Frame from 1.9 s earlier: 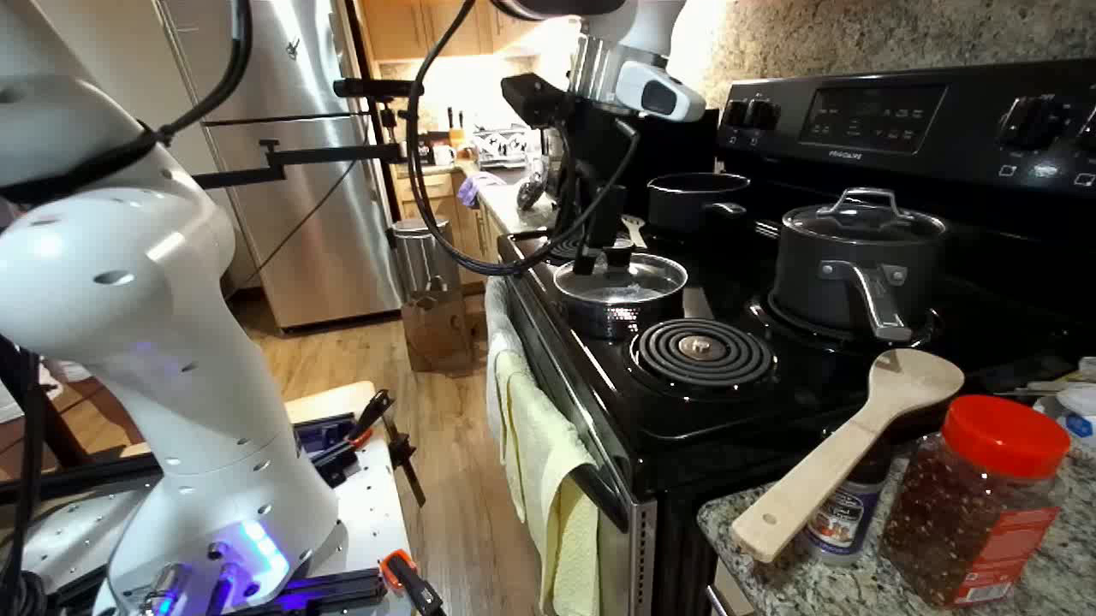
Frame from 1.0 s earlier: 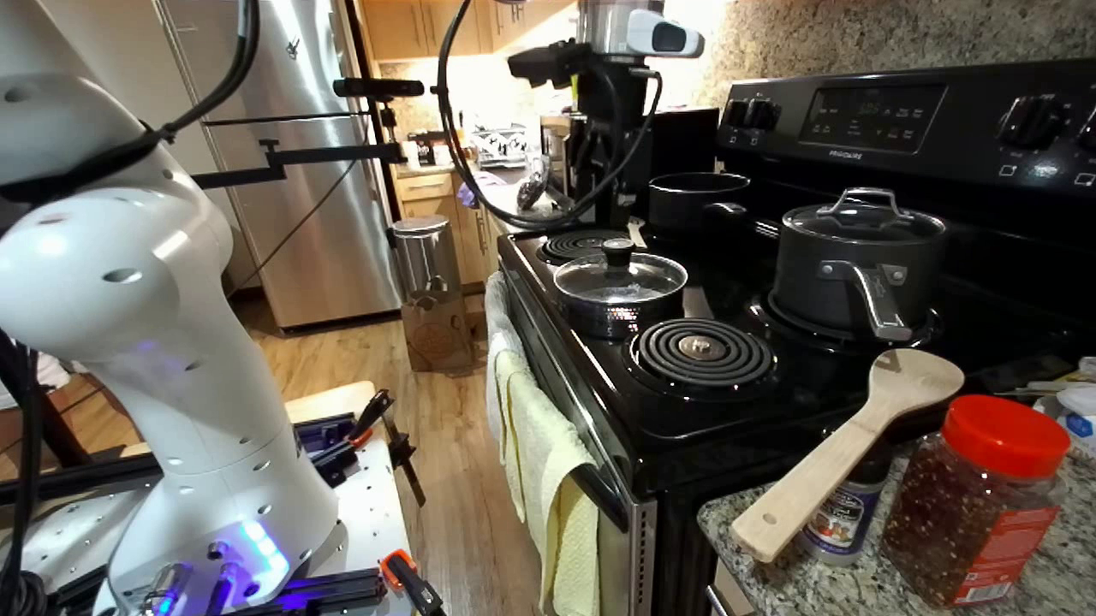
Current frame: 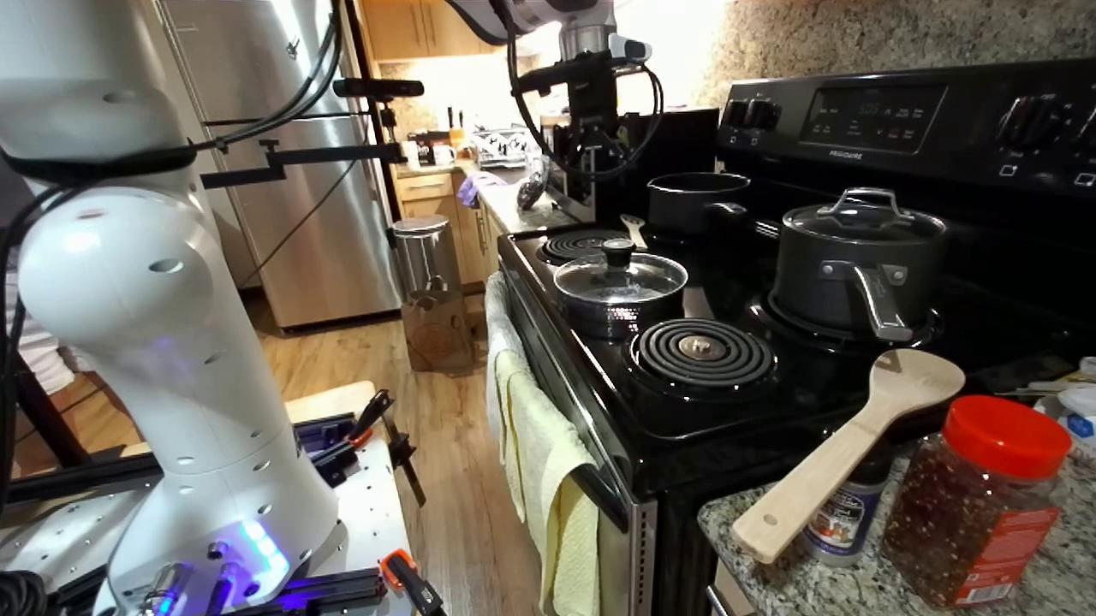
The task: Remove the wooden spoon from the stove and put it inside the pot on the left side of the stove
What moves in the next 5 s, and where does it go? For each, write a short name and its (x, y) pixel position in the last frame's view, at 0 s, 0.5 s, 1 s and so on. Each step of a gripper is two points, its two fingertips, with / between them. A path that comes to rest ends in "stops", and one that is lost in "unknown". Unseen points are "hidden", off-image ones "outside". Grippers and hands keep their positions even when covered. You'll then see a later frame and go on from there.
small wooden spoon: (637, 234) (637, 234) (637, 234) (637, 234) (637, 234) (637, 234) (637, 234) (649, 213) (663, 188) (678, 174) (693, 160)
black lidless saucepan: (699, 204) (699, 204) (699, 204) (699, 204) (699, 204) (700, 202) (702, 203) (716, 205) (731, 207) stops
gripper: (623, 186)/(578, 190) (644, 174)/(596, 183) (663, 198)/(616, 205) (675, 227)/(630, 233) (670, 237)/(627, 238) (662, 255)/(617, 254) (651, 255)/(627, 254) (656, 246)/(642, 246) (673, 208)/(657, 209) (669, 188)/(652, 189) (668, 178)/(651, 180)

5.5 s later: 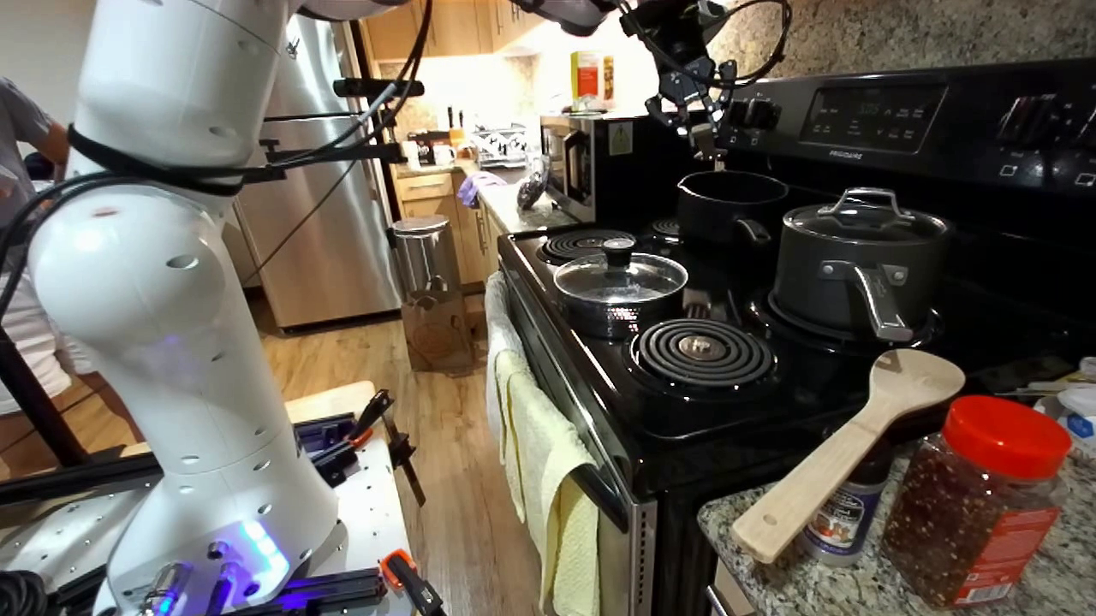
small wooden spoon: (707, 147) (709, 147) (712, 151) (716, 164) (720, 173) (718, 171) (727, 188) (745, 199) stops
gripper: (717, 140)/(698, 148) (722, 139)/(705, 148) (724, 138)/(708, 149) (727, 152)/(713, 165) (739, 151)/(725, 163) (745, 149)/(731, 159) (749, 150)/(734, 158) (745, 150)/(710, 166) (718, 162)/(673, 176) (744, 156)/(691, 165) (749, 158)/(692, 168)

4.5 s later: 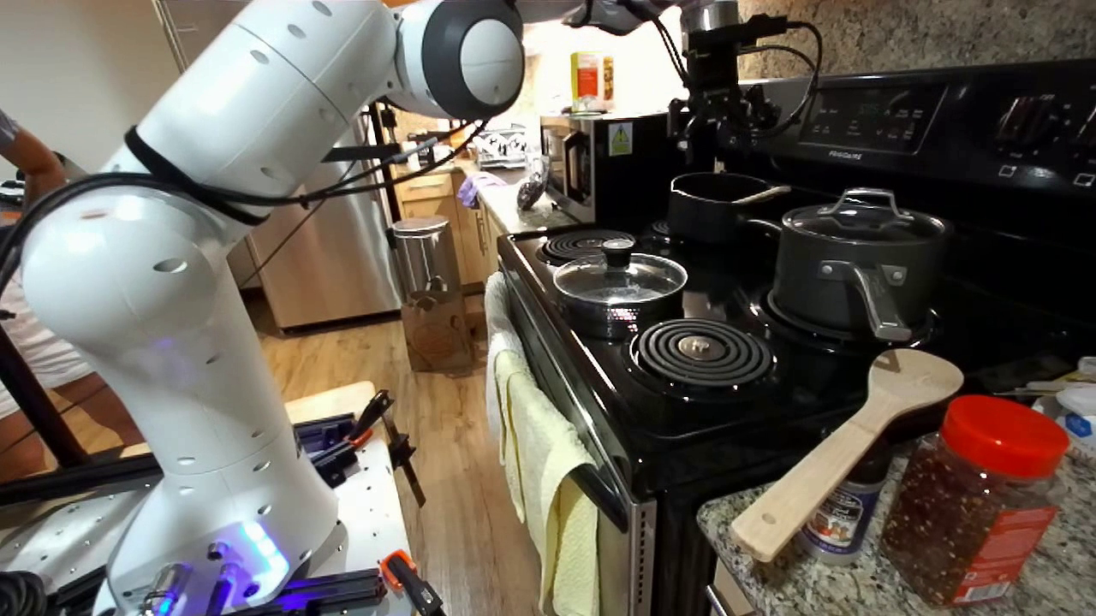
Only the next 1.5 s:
gripper: (747, 155)/(693, 164) (749, 158)/(692, 168) (734, 171)/(679, 175) (744, 195)/(698, 187)

